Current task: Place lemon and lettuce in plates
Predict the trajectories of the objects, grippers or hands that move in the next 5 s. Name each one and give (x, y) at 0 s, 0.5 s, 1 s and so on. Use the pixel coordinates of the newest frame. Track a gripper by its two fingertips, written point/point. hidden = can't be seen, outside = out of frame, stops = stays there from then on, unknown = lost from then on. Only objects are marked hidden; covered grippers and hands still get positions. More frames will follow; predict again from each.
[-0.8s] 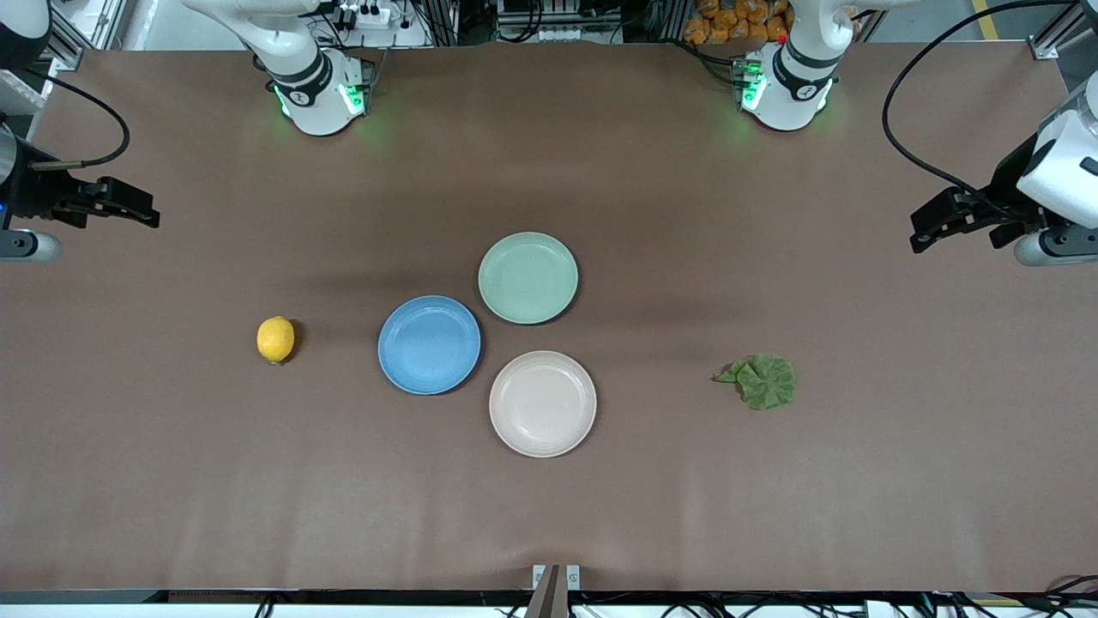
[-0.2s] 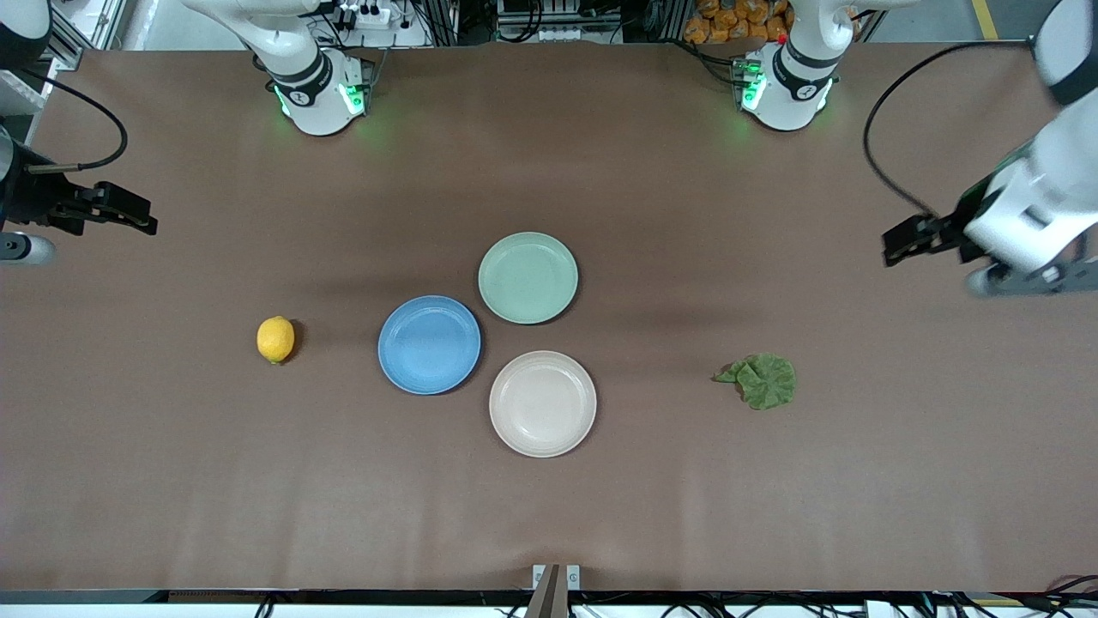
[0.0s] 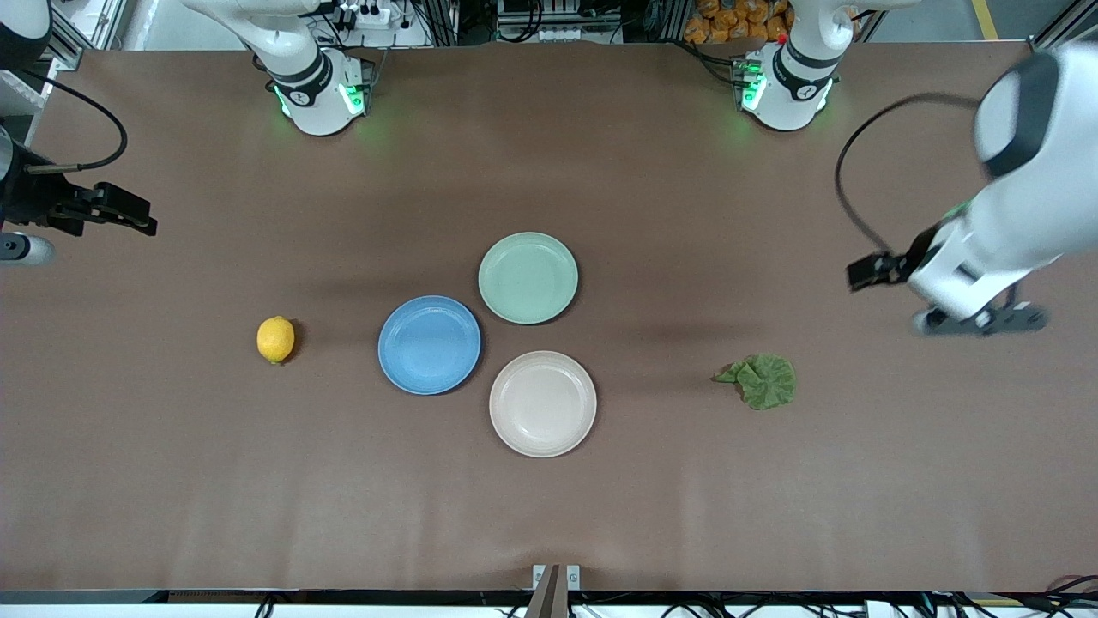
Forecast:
yellow lemon: (274, 340) (274, 340) (274, 340) (274, 340) (274, 340) (274, 340) (274, 340) (293, 347) (380, 350) (403, 352) (424, 354)
green lettuce leaf: (760, 381) (760, 381) (760, 381) (760, 381) (745, 372) (655, 353) (574, 399) (549, 395) stops
robot's left gripper: (851, 291)/(914, 288) (784, 366)/(834, 364) (746, 381)/(791, 381) (747, 383)/(771, 384) (739, 374)/(741, 374) (656, 358)/(657, 358) (577, 398)/(579, 398) (550, 395)/(554, 395) (544, 397)/(582, 395) (685, 345)/(744, 333) (830, 263)/(894, 247)
robot's right gripper: (86, 230)/(153, 229) (87, 230)/(154, 229) (115, 262)/(177, 261) (187, 318)/(237, 319) (231, 335)/(275, 335) (251, 335)/(293, 337) (266, 335)/(293, 337) (283, 343)/(311, 345) (366, 343)/(394, 351) (410, 340)/(436, 350) (407, 344)/(446, 359)

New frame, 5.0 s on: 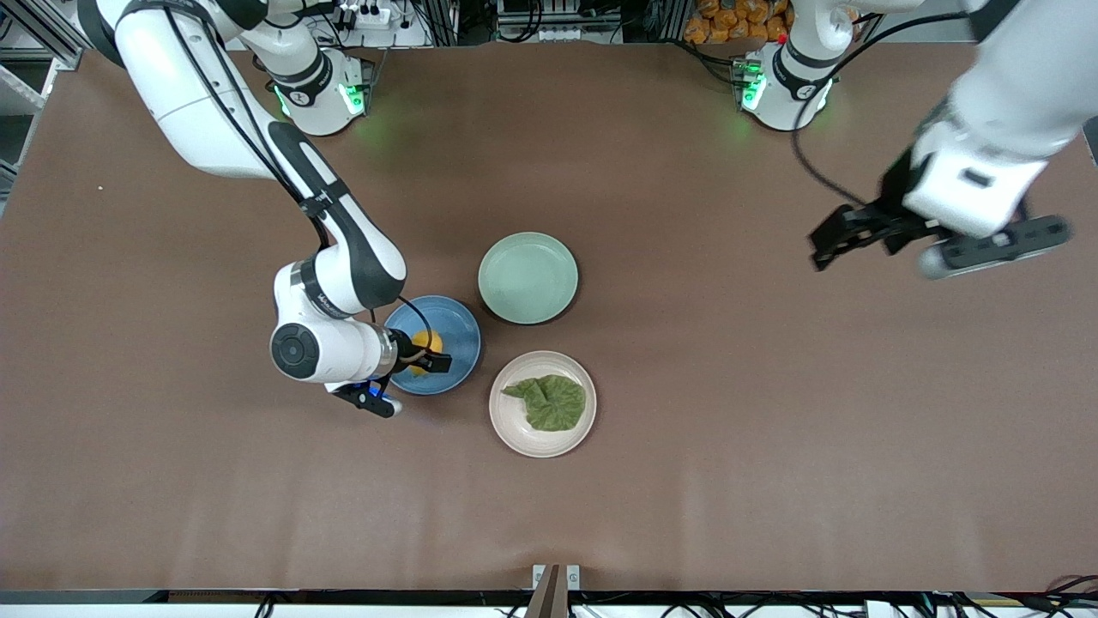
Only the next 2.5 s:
robot's left gripper: (817, 266)/(882, 250) (898, 255)/(961, 238) (900, 254)/(963, 237) (908, 254)/(970, 236) (913, 255)/(975, 236) (912, 248)/(980, 238)
robot's right gripper: (408, 343)/(446, 357) (326, 337)/(372, 345) (149, 282)/(212, 282) (102, 245)/(170, 247) (89, 240)/(159, 243) (92, 249)/(160, 251)

